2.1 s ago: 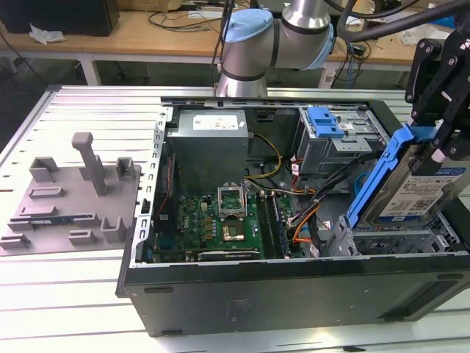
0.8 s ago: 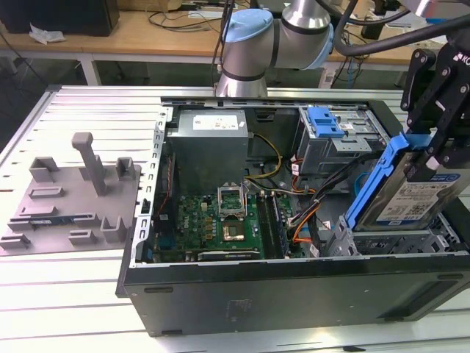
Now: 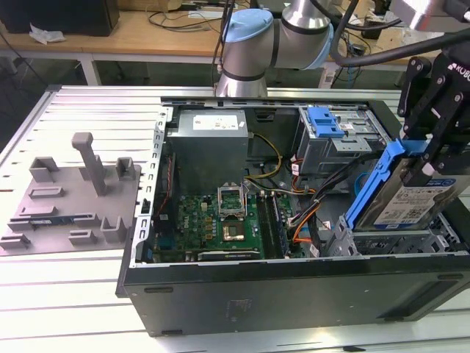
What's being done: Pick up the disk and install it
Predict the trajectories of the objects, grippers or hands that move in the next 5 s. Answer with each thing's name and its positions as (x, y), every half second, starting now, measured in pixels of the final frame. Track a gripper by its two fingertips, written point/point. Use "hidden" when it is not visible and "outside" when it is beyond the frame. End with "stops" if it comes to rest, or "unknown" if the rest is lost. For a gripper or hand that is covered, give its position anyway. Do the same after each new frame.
hard drive in blue caddy: (405, 191) (372, 243) stops
gripper: (401, 162)/(413, 181) (388, 173)/(406, 206) (388, 173)/(406, 206) (388, 173)/(406, 206) (388, 173)/(406, 206) (387, 172)/(405, 204) (380, 163)/(398, 191) (369, 144)/(384, 169) (370, 137)/(385, 159) (385, 136)/(400, 158) (389, 141)/(407, 161)

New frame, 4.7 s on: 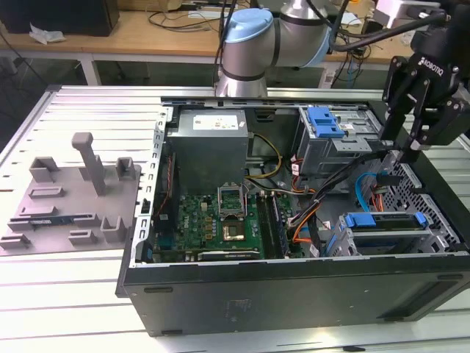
gripper: (387, 138)/(404, 159) (391, 143)/(409, 162) (396, 145)/(416, 162) (399, 146)/(418, 163) (397, 147)/(414, 161) (395, 151)/(411, 165) (392, 156)/(408, 170) (391, 161)/(406, 175) (388, 165)/(404, 179) (387, 172)/(399, 183) (388, 173)/(398, 183)

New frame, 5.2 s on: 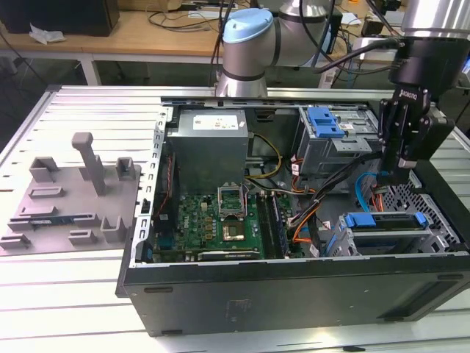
gripper: (388, 173)/(398, 182) (389, 172)/(399, 182) (388, 171)/(397, 180) (387, 171)/(396, 180) (384, 171)/(394, 180) (383, 169)/(392, 178) (383, 169)/(391, 178) stops

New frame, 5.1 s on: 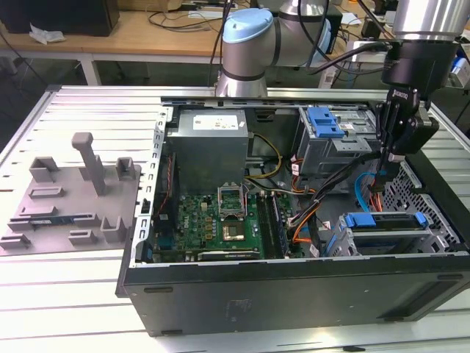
black power cable connector: (383, 179) (383, 179) (384, 178) (384, 177) (384, 177) (383, 176) (384, 176) (386, 177) (389, 179) (392, 181) (397, 184)
gripper: (387, 174)/(389, 176) (387, 174)/(389, 176) (387, 171)/(389, 174) (389, 169)/(391, 171) (390, 169)/(392, 172) (389, 168)/(391, 171) (391, 165)/(393, 168) (393, 168)/(395, 170) (395, 170)/(397, 173) (399, 174)/(401, 177) (404, 181)/(406, 184)

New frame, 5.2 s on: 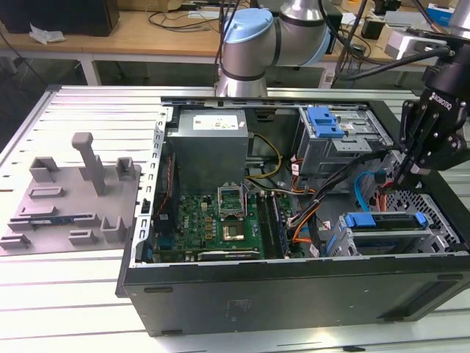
black power cable connector: (399, 185) (402, 188) (404, 191) (406, 195) (406, 197) (406, 199) (406, 201) stops
gripper: (405, 182)/(407, 185) (407, 185)/(410, 188) (411, 190)/(413, 193) (411, 192)/(414, 196) (410, 194)/(413, 197) (412, 200)/(414, 204) (412, 202)/(415, 206) stops

